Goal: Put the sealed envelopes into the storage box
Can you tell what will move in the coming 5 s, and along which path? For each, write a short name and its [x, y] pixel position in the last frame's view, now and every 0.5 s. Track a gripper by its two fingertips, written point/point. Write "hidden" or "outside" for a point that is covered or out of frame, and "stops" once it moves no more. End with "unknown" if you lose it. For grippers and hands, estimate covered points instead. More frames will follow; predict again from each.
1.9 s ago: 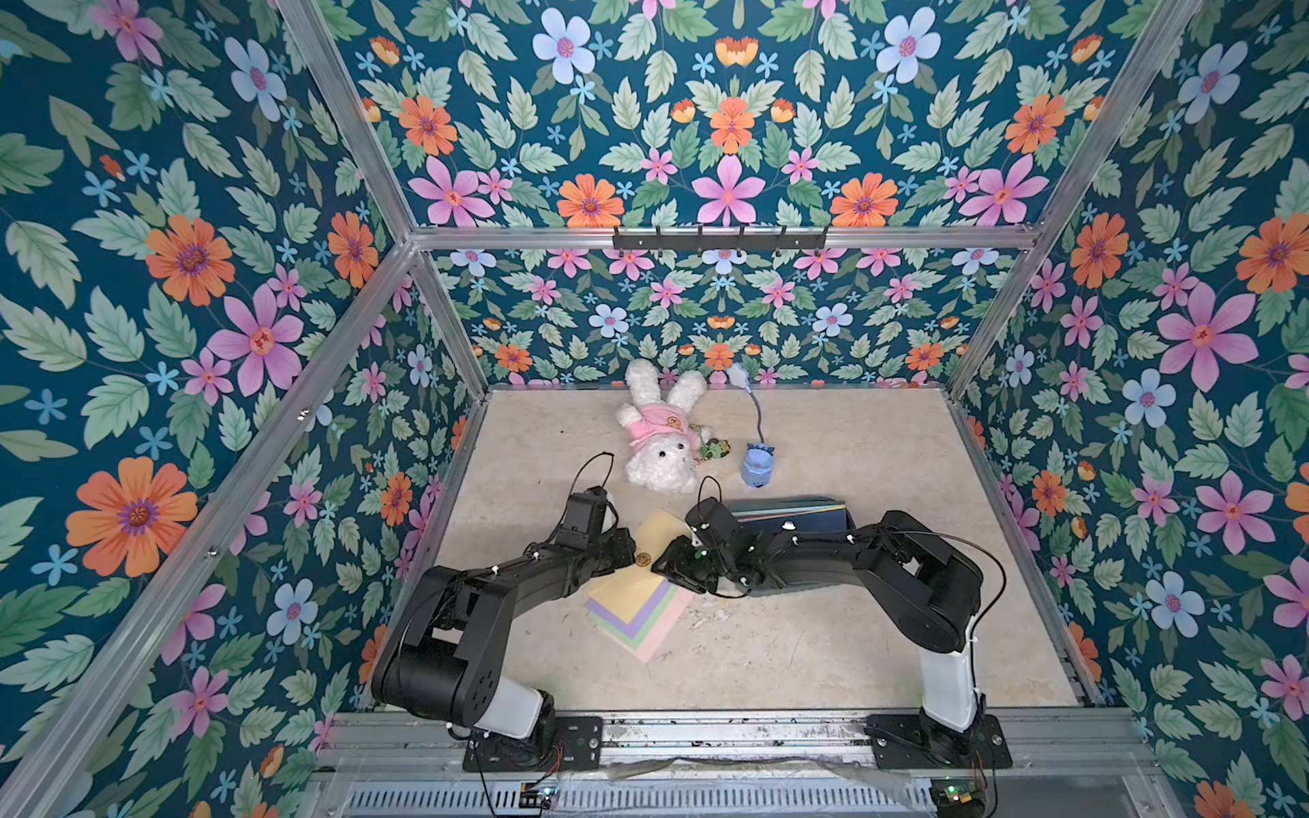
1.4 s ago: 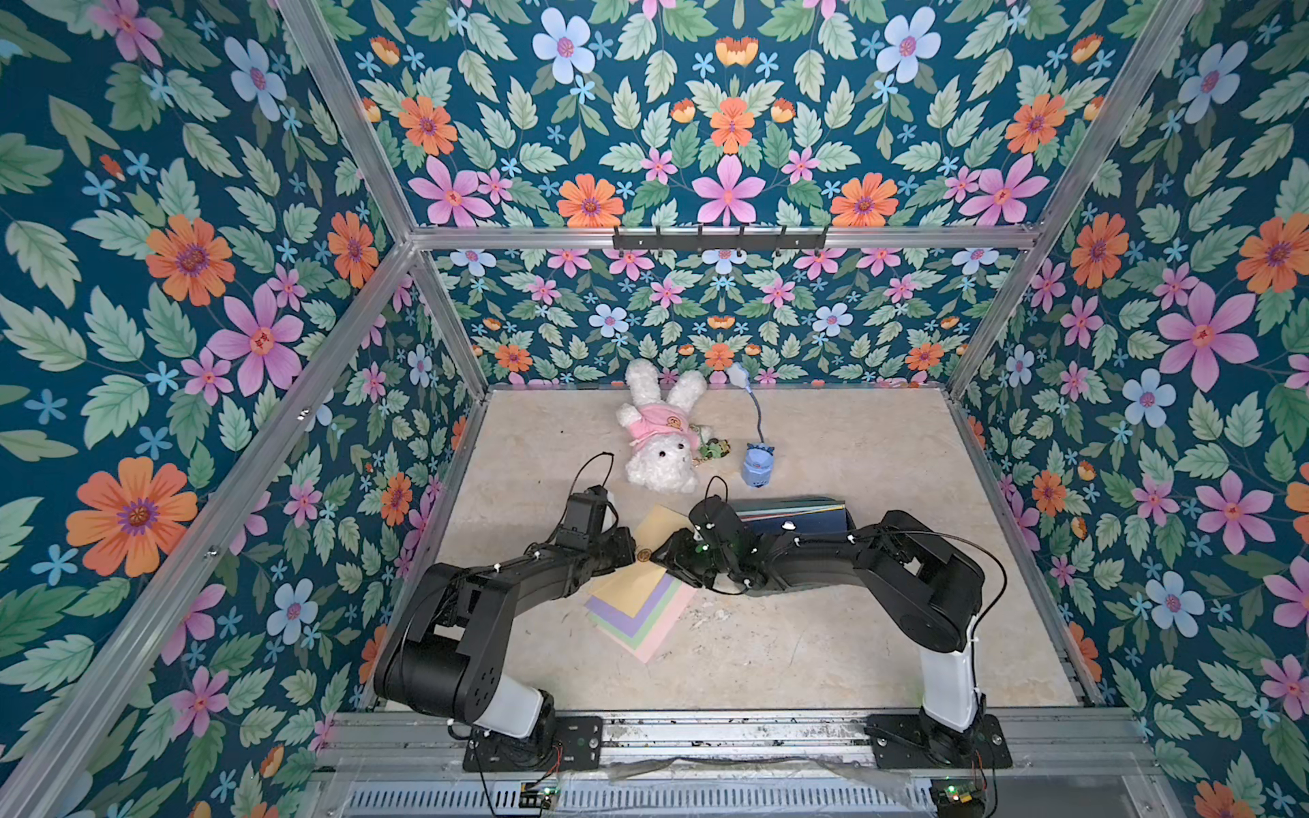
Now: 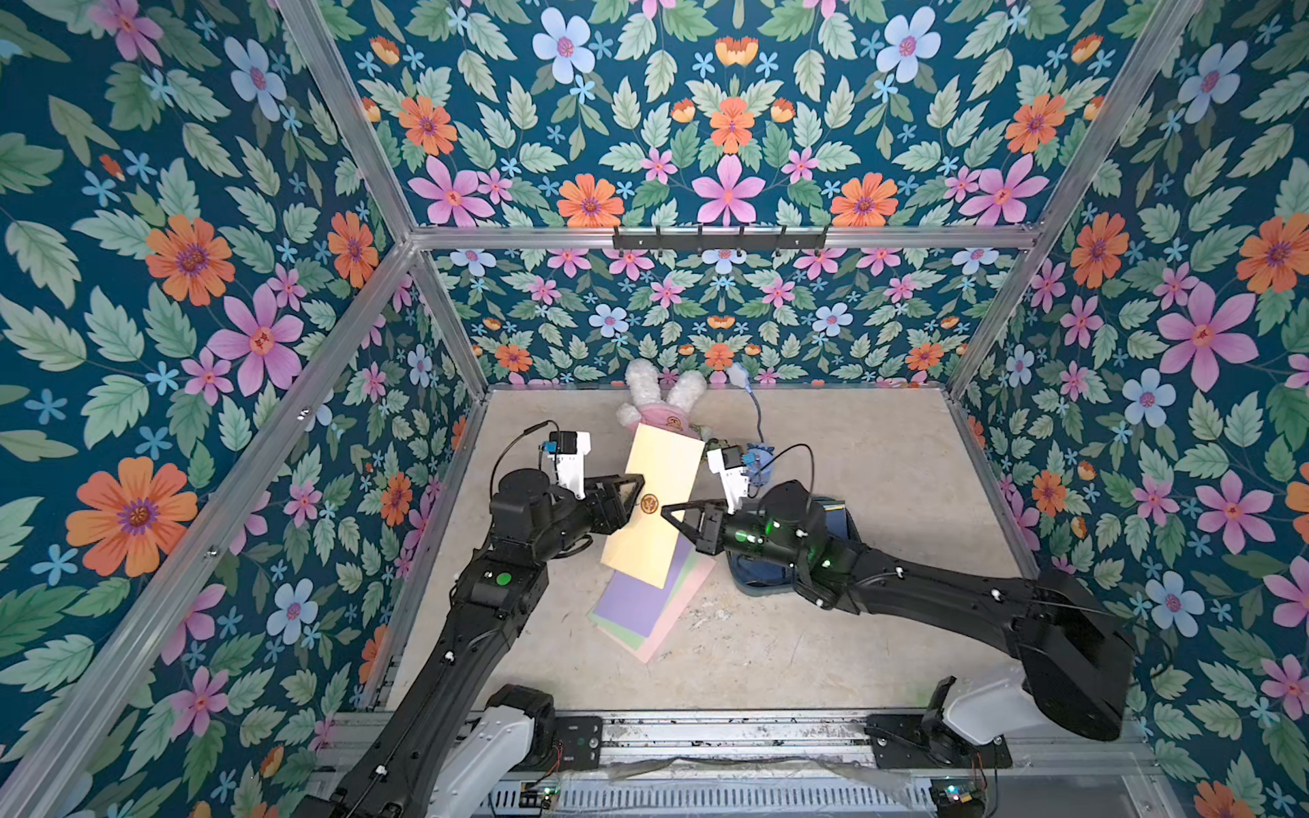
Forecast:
yellow envelope: [652, 505] [683, 495] [681, 487] [751, 491] [786, 516] [792, 539] stops
robot's left gripper: [621, 479]/[644, 480] [661, 492]/[670, 500] [670, 490]/[670, 491] [748, 478]/[748, 478] [790, 517]/[790, 518] [792, 534]/[793, 535] [786, 519]/[793, 528] [766, 500]/[772, 506] [735, 520]/[742, 525] [728, 525]/[735, 530] [700, 518]/[708, 522]
robot's right gripper: [663, 511]/[664, 511] [694, 508]/[694, 507] [701, 500]/[707, 491] [851, 472]/[865, 476] [872, 485]/[888, 492] [873, 486]/[889, 493] [871, 486]/[887, 493] [850, 467]/[861, 473] [814, 484]/[824, 487] [819, 496]/[830, 499] [757, 493]/[768, 493]

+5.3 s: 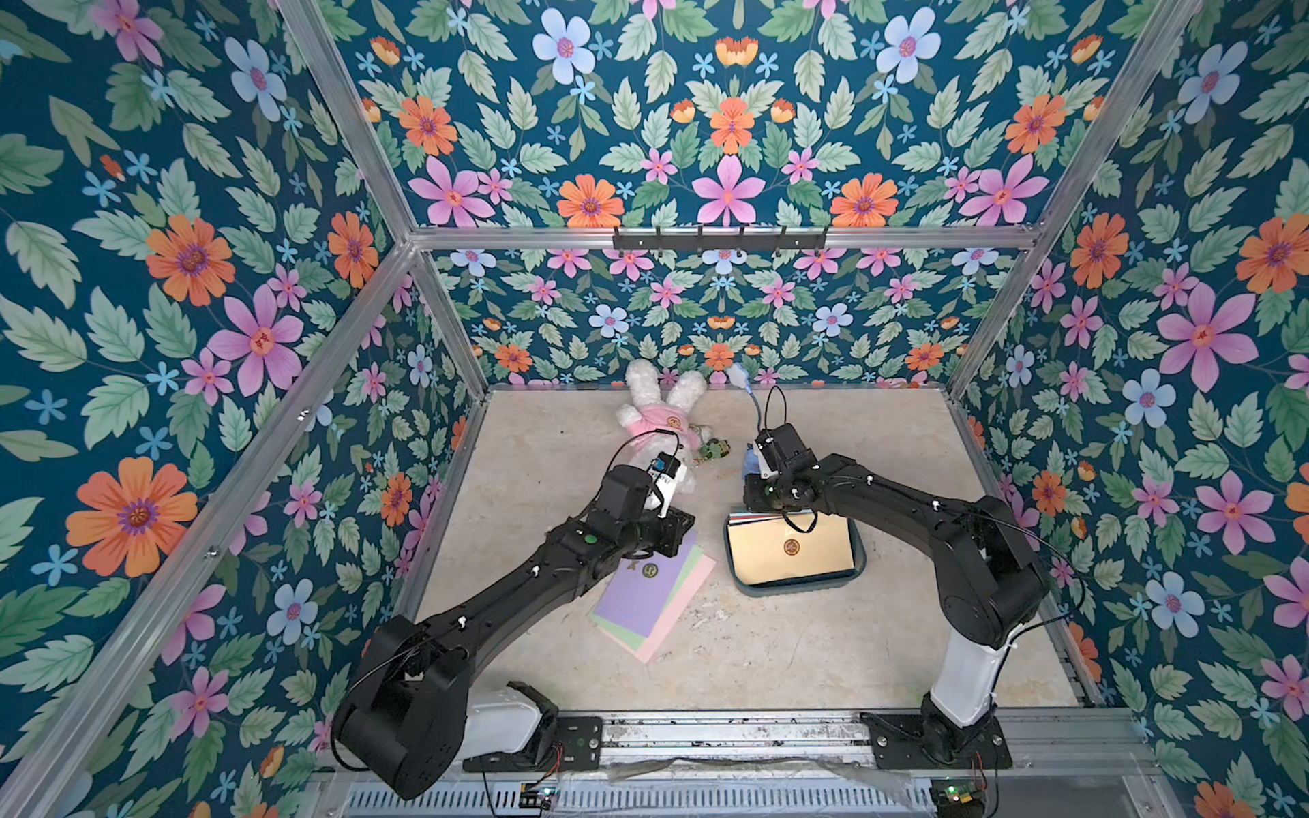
yellow envelope: [792, 546] [792, 549] [798, 564] [800, 569] [804, 577] [804, 577] [811, 575] [818, 575] [834, 594] [843, 607] [843, 607]
teal storage box: [794, 546] [795, 551] [802, 566] [804, 569] [808, 579] [808, 579] [817, 576] [823, 575] [835, 580] stops
robot's left gripper: [685, 517]/[693, 520] [682, 512]/[690, 516] [681, 514]/[690, 517] [681, 517]/[690, 520] [682, 518]/[690, 521] [688, 526]/[697, 528] [743, 583]/[762, 585] [749, 591]/[763, 591] [773, 572]/[775, 572] [755, 555]/[768, 554] [727, 529]/[739, 528]
robot's right gripper: [745, 499]/[756, 499] [742, 501]/[752, 500] [742, 521]/[750, 520] [744, 519]/[751, 518] [748, 535]/[754, 534] [757, 526]/[762, 525] [805, 516]/[812, 517] [812, 510]/[819, 511] [824, 513]/[831, 514] [836, 513]/[850, 516] [840, 538]/[847, 540]

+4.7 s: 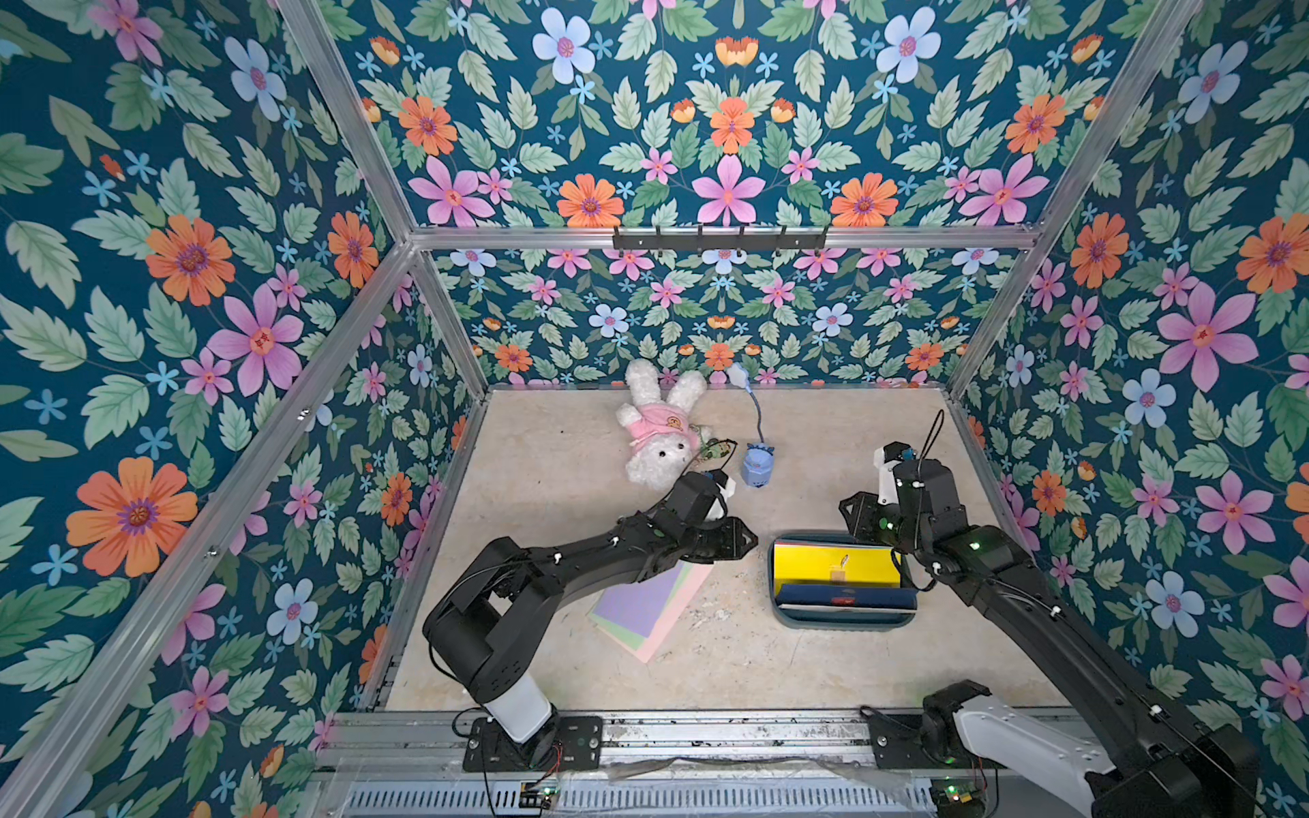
purple envelope: [644, 577] [644, 577] [644, 577] [644, 577] [644, 577] [644, 577] [644, 577] [644, 577] [648, 571] [653, 565] [663, 545]
robot's left gripper: [745, 542]/[757, 542] [713, 525]/[724, 524] [687, 520]/[699, 518] [648, 514]/[664, 511] [616, 536]/[636, 530] [624, 548]/[636, 542] [623, 559]/[634, 554] [624, 559]/[633, 555] [630, 557]/[632, 557] [637, 559]/[639, 558] [628, 528]/[643, 522]
robot's right gripper: [839, 506]/[852, 509] [824, 580]/[828, 580] [832, 624]/[833, 624] [829, 546]/[830, 546] [732, 536]/[743, 540] [675, 552]/[689, 557] [670, 559]/[684, 564] [674, 558]/[687, 565] [671, 555]/[683, 563] [663, 537]/[672, 546] [666, 530]/[667, 531]

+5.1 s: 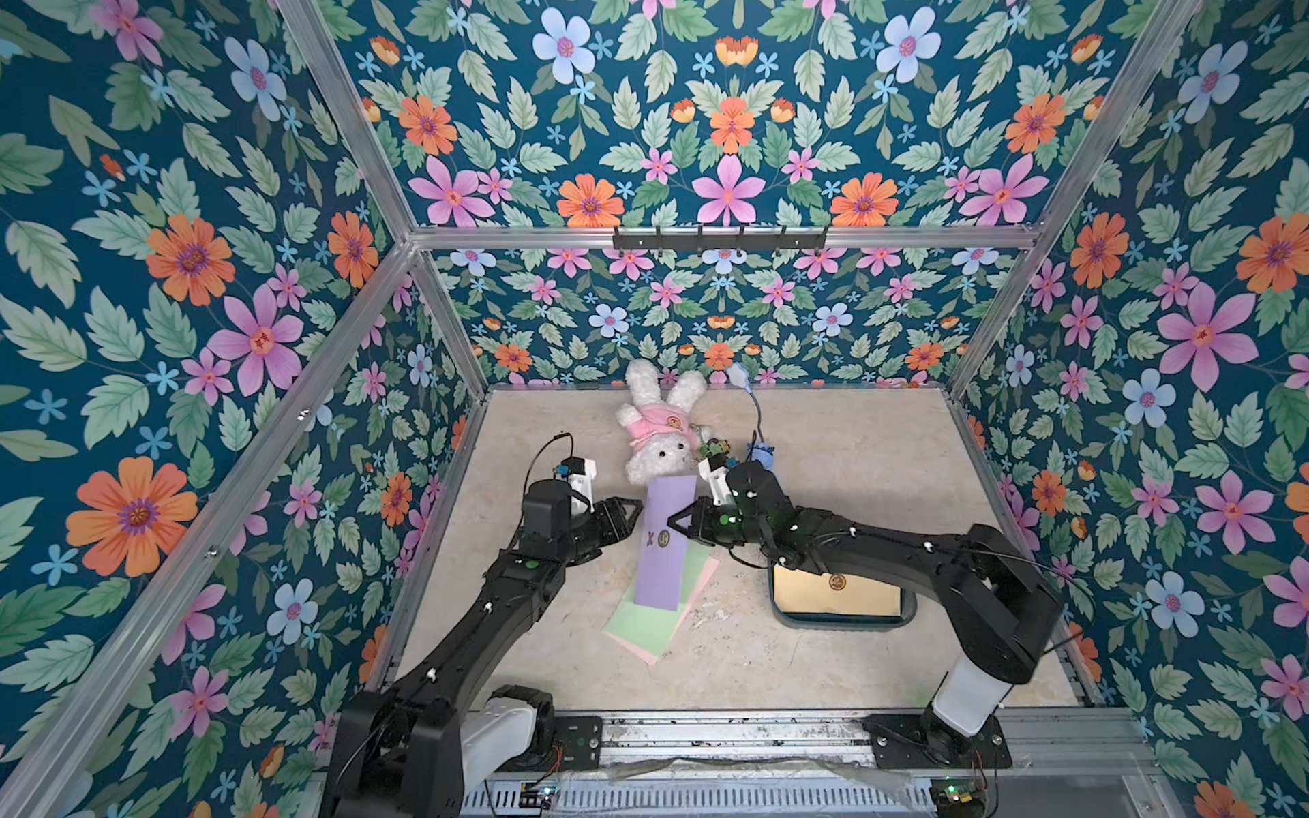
purple envelope: [665, 540] [695, 509] [694, 504] [756, 505] [825, 534] [840, 563] [836, 583] stops
robot's left gripper: [625, 511]/[642, 505] [652, 499]/[667, 507] [671, 512]/[671, 512] [736, 495]/[737, 496] [829, 527]/[830, 528] [838, 561]/[838, 563] [827, 547]/[834, 568] [783, 510]/[794, 526] [692, 507]/[709, 514] [672, 504]/[690, 508] [638, 541]/[647, 539]
robot's right gripper: [669, 521]/[670, 522] [705, 496]/[706, 496] [702, 497]/[702, 496] [853, 453]/[862, 459] [925, 493]/[934, 505] [925, 496]/[934, 508] [921, 499]/[930, 511] [888, 498]/[895, 506] [867, 531]/[874, 538] [868, 517]/[876, 524] [733, 545]/[745, 550]

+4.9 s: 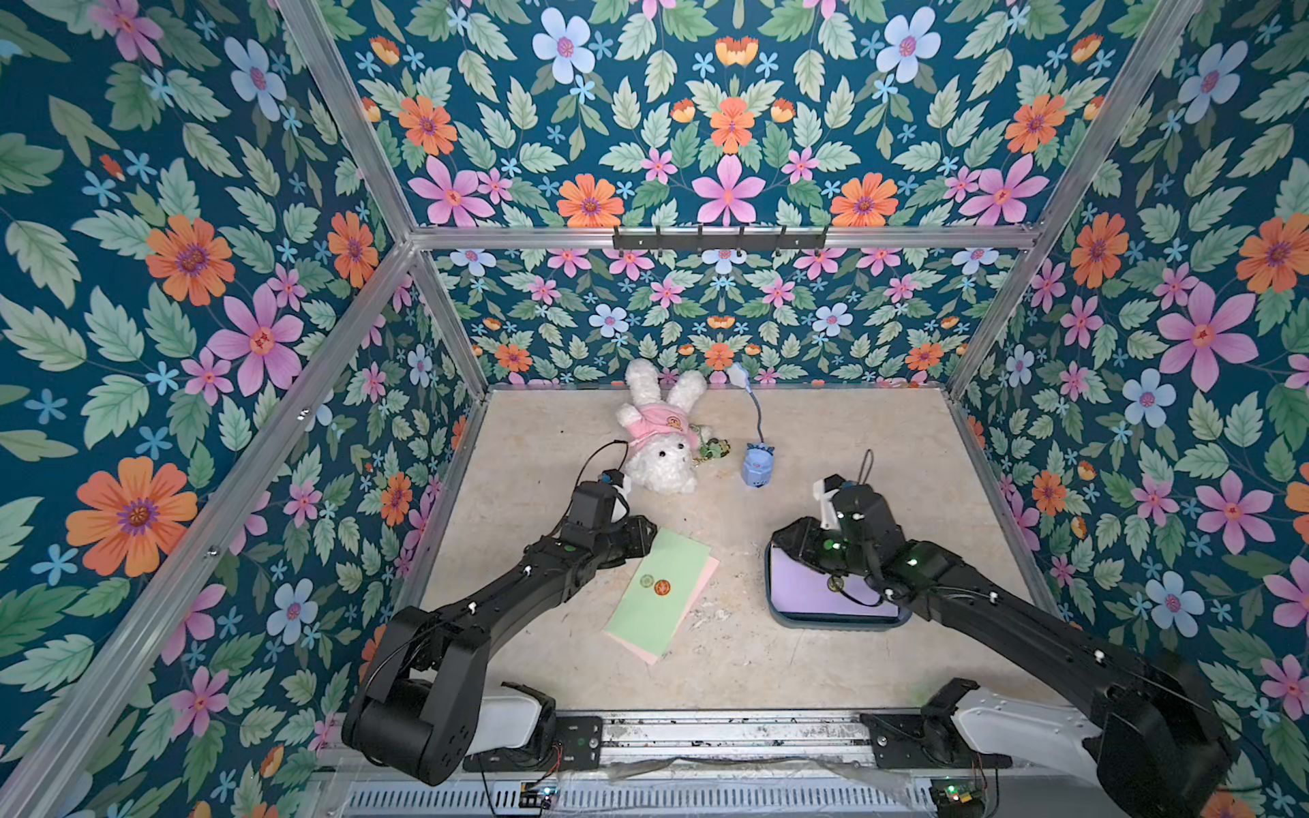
green envelope: [659, 591] [659, 591] [659, 591] [659, 591] [660, 589] [661, 584] [664, 577] [683, 535] [715, 515] [717, 513] [754, 520]
robot's left gripper: [639, 531]/[655, 529] [639, 560]/[645, 558] [639, 566]/[644, 565] [641, 565]/[645, 564] [643, 564]/[646, 563] [644, 563]/[646, 562] [641, 566]/[651, 563] [621, 500]/[648, 496] [664, 489]/[681, 498] [696, 508]/[703, 516] [696, 502]/[697, 502]
robot's right gripper: [773, 536]/[783, 542] [680, 555]/[694, 559] [686, 571]/[701, 575] [687, 571]/[704, 577] [692, 573]/[709, 580] [680, 564]/[694, 571] [681, 563]/[681, 563] [687, 517]/[688, 518] [743, 499]/[744, 499] [736, 505]/[736, 505] [751, 494]/[761, 489]

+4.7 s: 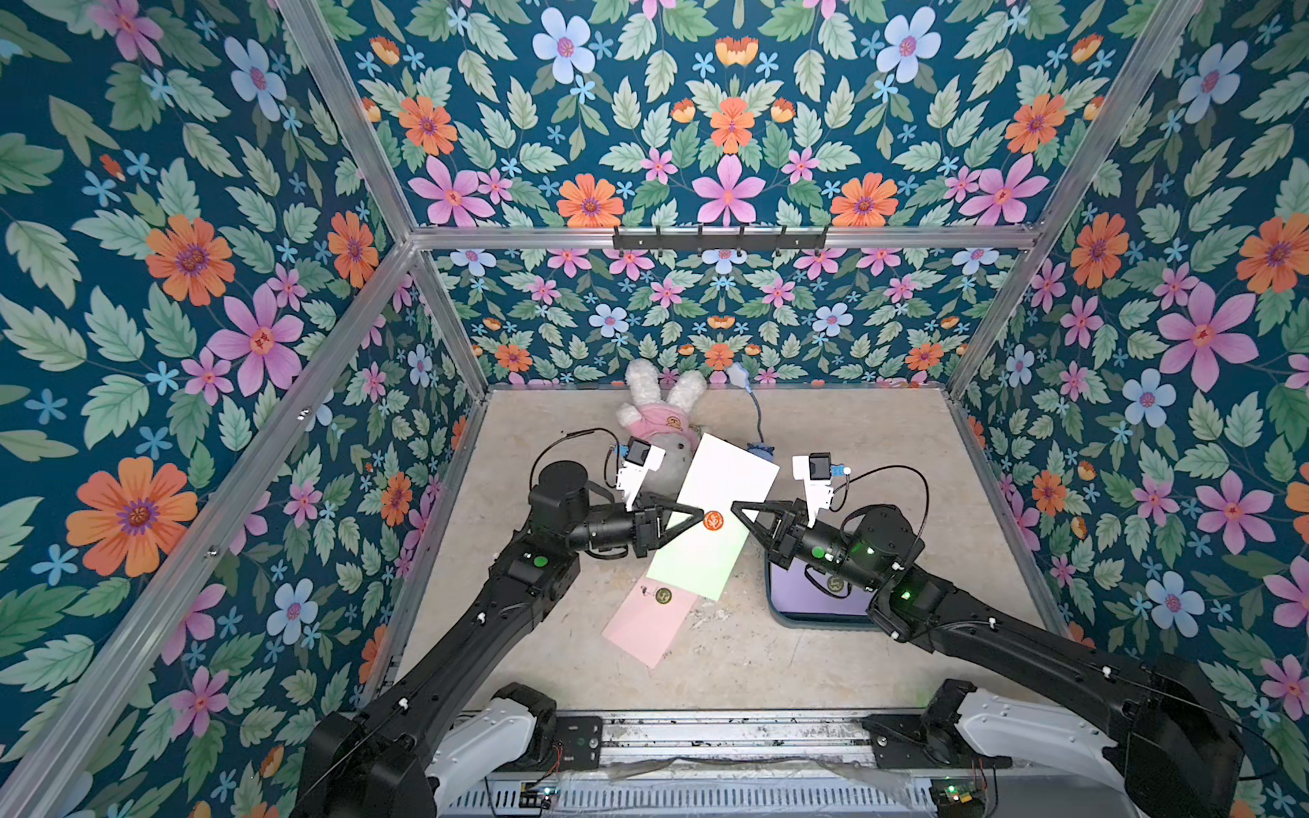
green envelope: [714, 515] [774, 522] [831, 530] [832, 560] [829, 580] stops
robot's left gripper: [702, 512]/[703, 514] [704, 497]/[705, 498] [836, 525]/[836, 526] [835, 556]/[835, 557] [830, 558]/[835, 573] [797, 512]/[808, 531] [656, 525]/[674, 527] [640, 565]/[649, 563] [641, 574]/[650, 572] [643, 573]/[650, 571] [642, 559]/[649, 558]
robot's right gripper: [733, 505]/[733, 505] [803, 473]/[815, 474] [918, 486]/[929, 499] [922, 493]/[933, 506] [919, 495]/[930, 508] [903, 488]/[914, 500] [739, 516]/[757, 524] [678, 564]/[700, 571] [687, 578]/[712, 586] stops

